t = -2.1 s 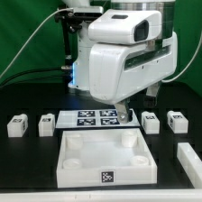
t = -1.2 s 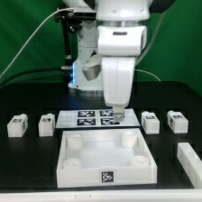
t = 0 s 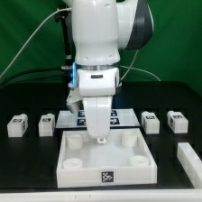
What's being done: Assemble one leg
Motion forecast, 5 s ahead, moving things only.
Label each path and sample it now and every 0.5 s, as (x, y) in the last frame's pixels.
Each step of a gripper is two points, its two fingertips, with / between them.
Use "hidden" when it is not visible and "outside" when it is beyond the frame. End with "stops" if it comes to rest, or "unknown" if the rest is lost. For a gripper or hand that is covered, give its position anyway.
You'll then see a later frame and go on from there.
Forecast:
white square tabletop: (105, 157) (105, 158) (104, 159) (130, 166) (145, 171) stops
gripper: (101, 141)/(102, 135) (101, 139)/(101, 138) (101, 139)/(101, 138) (126, 147)/(126, 146) (136, 151)/(135, 150) (136, 154)/(134, 148) (136, 159)/(132, 144) (136, 159)/(132, 144) (151, 120)/(161, 111) (165, 113)/(190, 106) (170, 111)/(200, 107)

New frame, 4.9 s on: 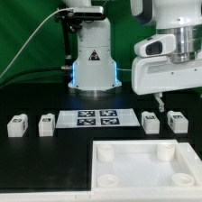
white table leg with tags: (178, 122) (178, 122) (178, 122) (178, 122) (178, 122) (179, 122) (181, 122) (180, 118) (175, 96) (172, 83) (178, 81)
gripper: (169, 111)/(199, 107) (171, 116)/(200, 113) (168, 112)/(197, 111) (167, 114)/(195, 115) (168, 118)/(195, 120) (174, 118)/(189, 119) (175, 118)/(187, 119) (174, 118)/(186, 119) (163, 96)/(177, 95) (161, 80)/(177, 79) (167, 77)/(184, 75)

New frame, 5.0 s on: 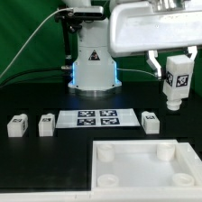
white table leg with tags: (178, 81) (191, 81) (180, 92) (176, 101) (188, 127) (193, 147) (189, 152) (188, 154) (186, 158) (185, 161) (185, 161)
gripper: (167, 77)/(184, 75) (179, 78)/(197, 76) (167, 87)/(186, 85) (160, 99)/(180, 97) (177, 124)/(196, 122) (181, 145)/(200, 142) (176, 147)/(195, 144) (175, 146)/(194, 144) (171, 149)/(189, 147) (173, 157)/(191, 155) (170, 157)/(193, 155)

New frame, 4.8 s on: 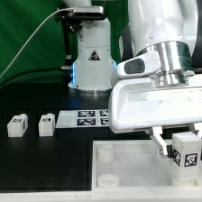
gripper: (173, 157)/(191, 155) (162, 158)/(200, 154) (160, 163)/(200, 158) (160, 142)/(200, 136) (166, 146)/outside (173, 154)/outside (177, 153)/(197, 149) (174, 149)/(192, 155) (177, 147)/(187, 157) (173, 144)/(189, 162) (164, 146)/outside

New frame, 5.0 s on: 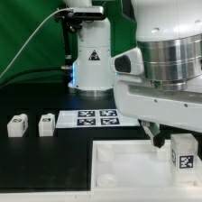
gripper: (164, 146)/outside (159, 153)/outside (172, 152)/(193, 151) (173, 149)/(191, 155) (180, 147)/(184, 157) (182, 144)/(183, 162) (173, 143)/outside (162, 150)/outside (170, 150)/(200, 152) (176, 146)/(190, 154) (184, 145)/(184, 155)

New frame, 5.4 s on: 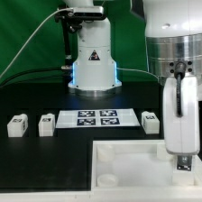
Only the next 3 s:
gripper: (186, 142)/(186, 159) (179, 140)/(200, 160) (169, 145)/outside (168, 148)/outside (181, 147)/(200, 153) (189, 147)/(195, 157) (191, 148)/(189, 156)

